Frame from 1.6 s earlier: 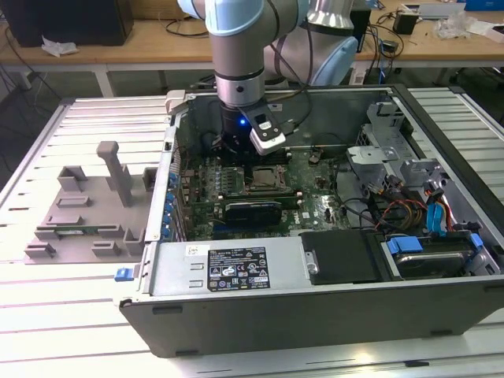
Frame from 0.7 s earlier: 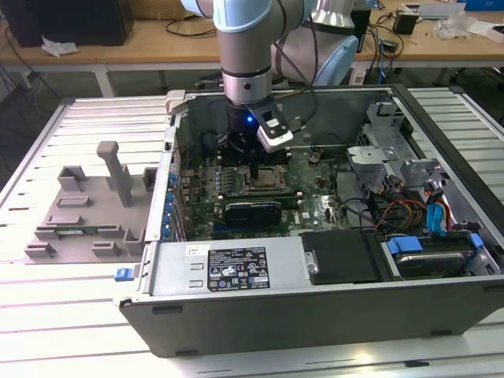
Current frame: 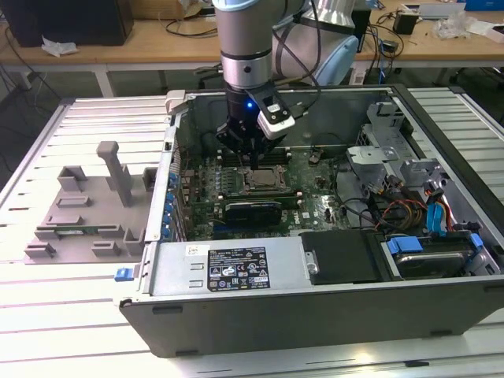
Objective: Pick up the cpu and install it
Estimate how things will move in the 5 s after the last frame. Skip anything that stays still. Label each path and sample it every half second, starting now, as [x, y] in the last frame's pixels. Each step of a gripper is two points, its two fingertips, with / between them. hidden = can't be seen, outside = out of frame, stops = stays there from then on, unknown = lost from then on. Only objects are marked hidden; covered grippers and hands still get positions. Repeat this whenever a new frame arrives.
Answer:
gripper: [255, 169]/[255, 169] [259, 166]/[259, 166] [264, 162]/[263, 162] [264, 162]/[263, 162] [264, 162]/[263, 162] [264, 161]/[263, 161] [261, 161]/[261, 161] [257, 162]/[256, 162] [253, 162]/[253, 162] [247, 162]/[247, 162] [238, 162]/[238, 162]

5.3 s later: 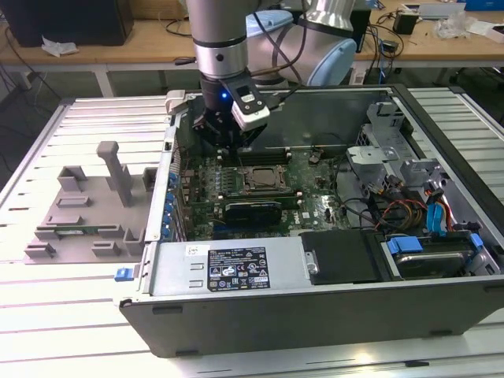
thin metal CPU socket lever: [240, 160] [240, 160] [240, 160] [240, 160] [242, 157] [246, 156] [256, 159] stops
gripper: [236, 162]/[235, 162] [230, 156]/[230, 156] [229, 151]/[229, 151] [229, 150]/[229, 150] [236, 150]/[235, 150] [242, 150]/[242, 150] [248, 150]/[248, 150] [248, 150]/[248, 150] [250, 153]/[250, 153] [257, 156]/[256, 156] [259, 158]/[259, 158]

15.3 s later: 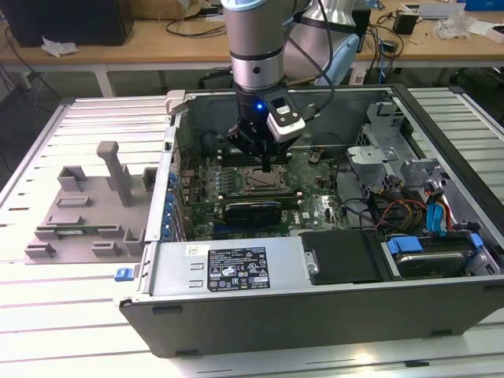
gripper: [267, 170]/[267, 170] [267, 170]/[267, 170] [267, 170]/[267, 170] [267, 170]/[267, 170] [267, 168]/[266, 168] [267, 171]/[266, 171] [267, 182]/[267, 182] [266, 183]/[266, 183] [264, 185]/[264, 185] [260, 186]/[260, 186] [260, 186]/[260, 186]

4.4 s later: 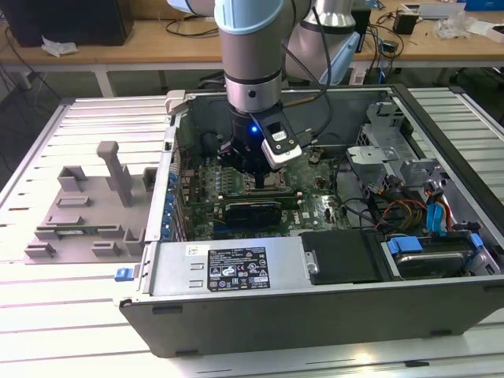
gripper: [260, 186]/[260, 186] [260, 186]/[260, 186] [258, 186]/[258, 186] [255, 186]/[254, 186] [253, 187]/[253, 187] [248, 189]/[248, 189] stops

